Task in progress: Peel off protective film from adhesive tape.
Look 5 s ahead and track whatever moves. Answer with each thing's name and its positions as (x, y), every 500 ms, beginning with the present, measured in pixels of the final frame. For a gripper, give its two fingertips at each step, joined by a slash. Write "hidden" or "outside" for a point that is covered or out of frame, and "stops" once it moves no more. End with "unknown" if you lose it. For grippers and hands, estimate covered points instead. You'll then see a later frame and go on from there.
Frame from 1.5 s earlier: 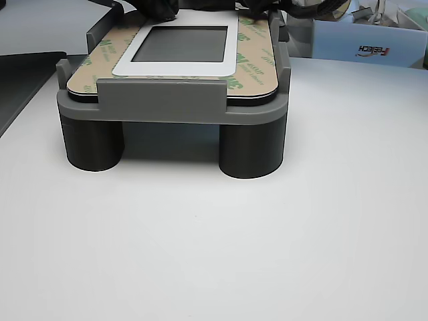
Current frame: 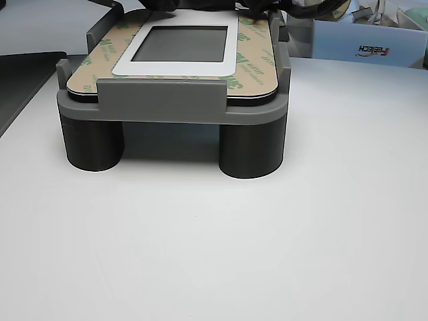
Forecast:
left gripper: (174, 9)/(163, 11) (174, 12)/(163, 15) (175, 16)/(164, 19) (176, 17)/(165, 20) (178, 16)/(167, 19) (177, 16)/(166, 20) (176, 16)/(165, 20) (175, 17)/(164, 20) (177, 16)/(166, 19) (177, 12)/(166, 15) (176, 8)/(164, 11)

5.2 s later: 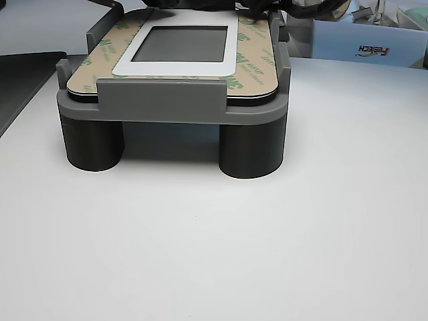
left gripper: (175, 6)/(164, 9) (179, 12)/(167, 15) (179, 15)/(167, 18) (175, 15)/(163, 18) (172, 14)/(160, 17) (171, 11)/(159, 14) (170, 8)/(159, 11) (173, 10)/(162, 13) (173, 13)/(162, 16) (172, 14)/(160, 17) (169, 12)/(158, 15)

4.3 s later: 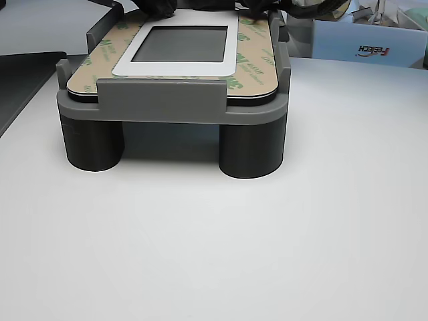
left gripper: (173, 15)/(161, 18) (170, 13)/(159, 16) (168, 11)/(157, 14) (165, 11)/(153, 13) (163, 11)/(151, 14) (163, 11)/(151, 14) (164, 13)/(152, 16) (165, 15)/(153, 18) (166, 16)/(154, 19) outside outside

